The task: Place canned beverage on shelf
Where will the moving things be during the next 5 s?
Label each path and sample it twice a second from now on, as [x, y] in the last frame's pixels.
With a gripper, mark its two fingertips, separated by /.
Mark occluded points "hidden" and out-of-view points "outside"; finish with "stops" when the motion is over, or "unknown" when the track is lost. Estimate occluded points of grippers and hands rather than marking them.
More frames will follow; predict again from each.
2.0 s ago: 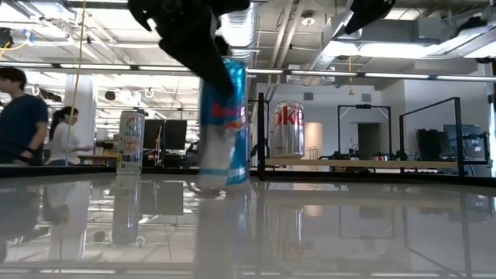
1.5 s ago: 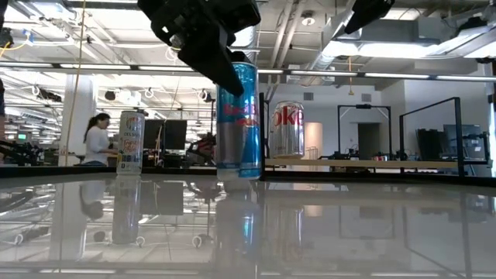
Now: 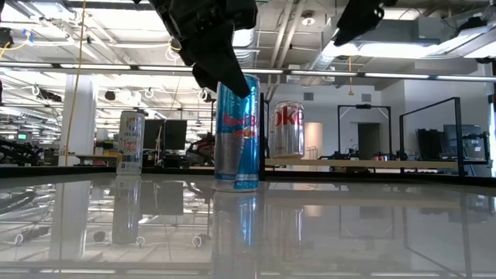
blue Red Bull can: [236, 133] [219, 88] [219, 71] [240, 57] [261, 43] [293, 60] [324, 96] [321, 121] [322, 128] [321, 131] [321, 132]
robot's left gripper: [247, 105]/[248, 97] [230, 62]/[228, 49] [228, 48]/[225, 33] [235, 42]/[233, 28] [242, 37]/[241, 20] [206, 35]/[206, 18] [199, 41]/[198, 23] [198, 46]/[195, 29] [197, 48]/[192, 30] stops
robot's right gripper: [340, 28]/[336, 47] [294, 35]/[293, 59] [235, 49]/[235, 75] [224, 40]/[223, 66] [234, 39]/[232, 55] [304, 32]/[301, 42] [309, 89]/[312, 97] [307, 118]/[314, 124] [308, 127]/[316, 132] stops

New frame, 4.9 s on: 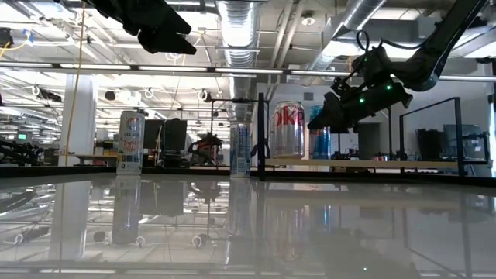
robot's left gripper: [196, 49]/[191, 31] [196, 50]/[191, 32] [196, 50]/[191, 32] [198, 49]/[193, 33] [199, 48]/[194, 31] [199, 50]/[195, 35] [199, 51]/[194, 35] [198, 52]/[194, 36] [196, 56]/[191, 41] [209, 75]/[215, 70] [228, 101]/[239, 100]
robot's right gripper: [307, 129]/[316, 135] [314, 121]/[322, 128] [312, 86]/[320, 95] [332, 100]/[333, 102] [337, 137]/[337, 137] [330, 135]/[330, 135] [322, 131]/[322, 131] [318, 124]/[318, 124] [318, 123]/[318, 123] [313, 66]/[313, 66] [321, 57]/[321, 57]

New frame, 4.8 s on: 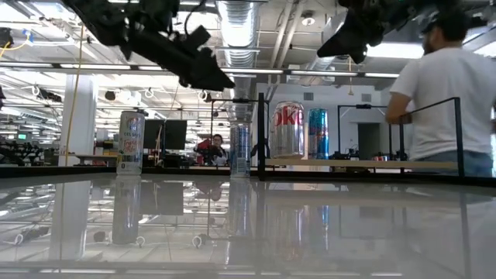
blue Red Bull can: [240, 150] [240, 150] [240, 150] [240, 150] [236, 143] [216, 116] [216, 120] [215, 124] [215, 128] stops
robot's left gripper: [223, 90]/[233, 88] [237, 116]/[247, 114] [238, 129]/[250, 129] [240, 133]/[248, 132] [239, 132]/[245, 129] [229, 78]/[226, 70] [236, 71]/[225, 63] [247, 85]/[229, 75] [253, 79]/[226, 63] [253, 76]/[244, 58] [241, 62]/[245, 39]
robot's right gripper: [319, 54]/[318, 55] [321, 57]/[321, 58] [320, 60]/[320, 60] [316, 59]/[315, 59] [315, 57]/[315, 58] [301, 56]/[301, 56] [291, 60]/[291, 61] [293, 49]/[293, 50] stops

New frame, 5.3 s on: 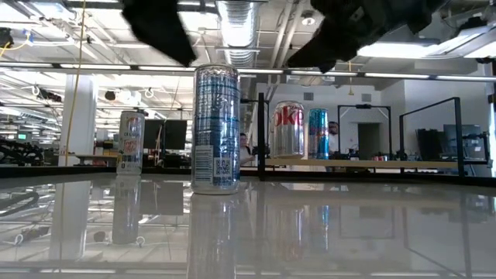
blue Red Bull can: [216, 129] [216, 129] [212, 129] [217, 129] [216, 130] [216, 130] [217, 129] [230, 130] [230, 130] [231, 130] [236, 130]
robot's left gripper: [192, 65]/[197, 60] [166, 130]/[160, 127] [180, 109]/[180, 109] [195, 112]/[195, 112] [192, 124]/[192, 124] [180, 141]/[180, 141] [194, 151]/[194, 151] [207, 147]/[207, 147] [196, 124]/[196, 124] [211, 124]/[211, 124] [218, 127]/[218, 127]
robot's right gripper: [289, 64]/[288, 65] [266, 124]/[266, 125] [238, 155]/[238, 155] [238, 159]/[238, 160] [256, 172]/[256, 172] [244, 117]/[244, 117] [244, 108]/[244, 109] [272, 122]/[271, 123] [257, 131]/[257, 131] [253, 121]/[253, 121] [265, 122]/[264, 122]

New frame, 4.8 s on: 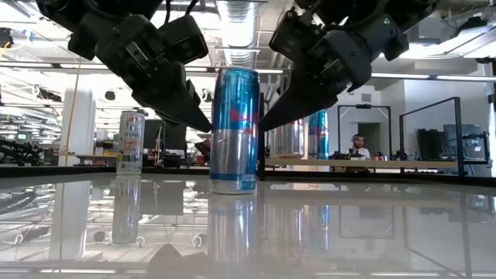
blue Red Bull can: [235, 130] [237, 130] [237, 130] [237, 130] [237, 130] [237, 130] [237, 130] [237, 130] [238, 128] [259, 107] [339, 57]
robot's left gripper: [214, 127]/[214, 127] [217, 131]/[217, 131] [201, 127]/[201, 127] [192, 95]/[192, 95] stops
robot's right gripper: [261, 127]/[261, 127] [282, 128]/[281, 128] [283, 27]/[280, 31] outside/[250, 6] [235, 23]/[229, 54] [235, 40]/[234, 69] [226, 68]/[228, 88] [231, 65]/[232, 83] [234, 70]/[235, 87] [256, 37]/[252, 57] [338, 12]/[326, 27]

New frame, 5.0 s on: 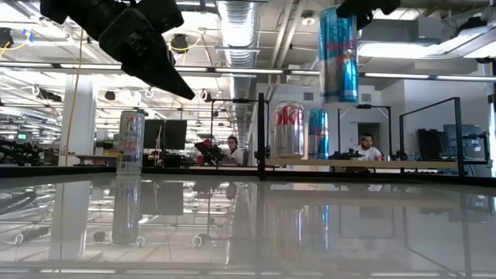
blue Red Bull can: [339, 57] [341, 97] [331, 124] [329, 126] stops
robot's left gripper: [194, 96]/[194, 96] [194, 95]/[194, 95] [193, 95]/[193, 95] [193, 95]/[193, 95] [193, 95]/[193, 95] [191, 96]/[191, 96] [192, 94]/[192, 94] [193, 92]/[193, 92] [207, 73]/[207, 73] [221, 57]/[221, 57] [224, 63]/[224, 63]
robot's right gripper: [338, 12]/[326, 27] [337, 66]/[334, 73] [325, 95]/[322, 102] [323, 98]/[321, 105] [323, 96]/[320, 104] [344, 44]/[338, 62] [432, 48]/[436, 70] outside outside outside outside

